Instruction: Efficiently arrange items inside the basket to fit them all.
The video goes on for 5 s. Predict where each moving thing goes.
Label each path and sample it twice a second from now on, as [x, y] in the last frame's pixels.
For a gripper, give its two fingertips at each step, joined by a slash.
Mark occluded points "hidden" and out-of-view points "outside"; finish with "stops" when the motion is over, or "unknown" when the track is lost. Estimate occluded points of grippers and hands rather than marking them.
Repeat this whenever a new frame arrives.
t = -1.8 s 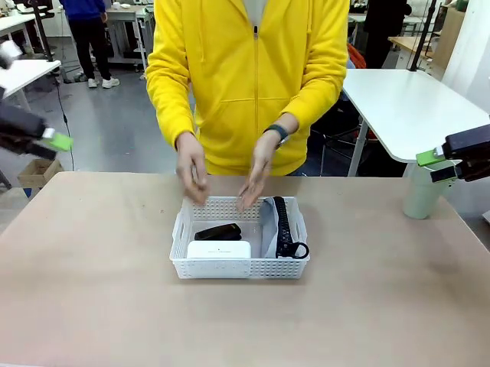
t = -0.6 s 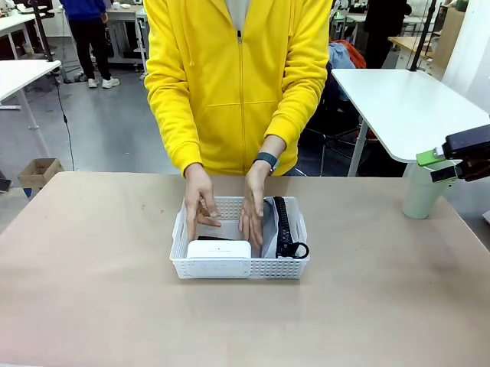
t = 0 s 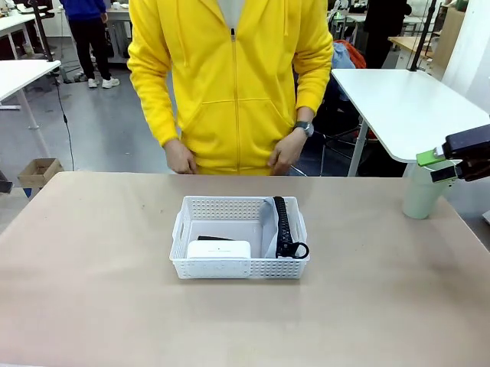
robot's right gripper: [431, 179]/[417, 161] [431, 179]/[417, 161] [482, 181]/[463, 165] outside outside outside/[486, 184] outside/[485, 212] [479, 201]/[477, 216] [477, 197]/[476, 214] [460, 213]/[461, 228] [442, 205]/[442, 222]

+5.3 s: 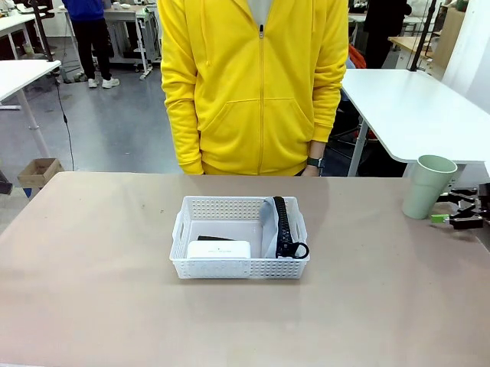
pale green cup: [427, 187] [424, 188] [423, 188] [422, 187] [423, 187] [428, 187] [454, 164] [476, 146] [471, 145] [428, 141] [307, 158]
robot's right gripper: [432, 200]/[432, 217] [420, 199]/[422, 216] [414, 191]/[415, 207] [411, 178]/[412, 193] [409, 177]/[409, 182] [410, 178]/[412, 185] [436, 146]/[449, 157] [454, 135]/[487, 144] [453, 136]/[486, 145] [408, 130]/[439, 134] [282, 159]/[287, 163]

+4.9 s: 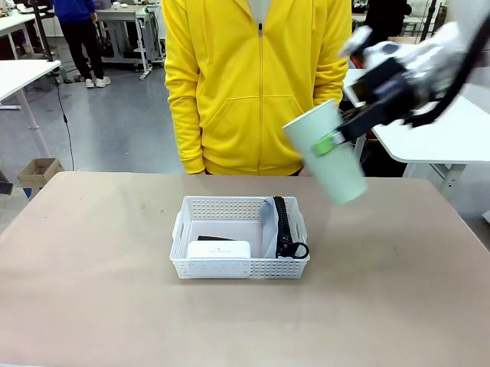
pale green cup: [326, 151] [228, 185] [228, 188] [224, 194] [219, 201] [220, 206] [224, 210] [227, 214] [223, 219] [222, 221] [223, 223]
robot's right gripper: [307, 150]/[314, 151] [216, 182]/[220, 196] [216, 186]/[220, 201] [214, 191]/[218, 206] [214, 202]/[215, 216] [206, 209]/[200, 223] [216, 209]/[210, 224] [221, 213]/[217, 230] [218, 216]/[213, 235] stops

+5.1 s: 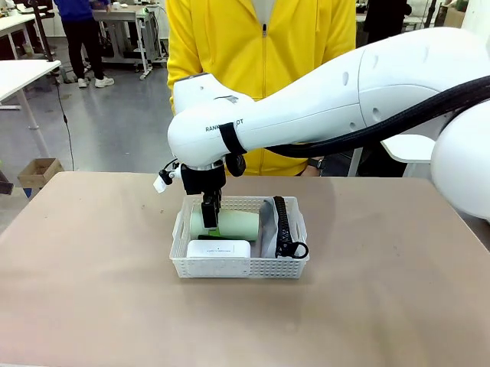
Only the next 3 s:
robot's right gripper: [219, 215]/[214, 236] [219, 198]/[213, 217] [253, 164]/[237, 167] [323, 182]/[321, 171] [394, 201]/[407, 181] [400, 213]/[414, 194] [400, 209]/[415, 190]

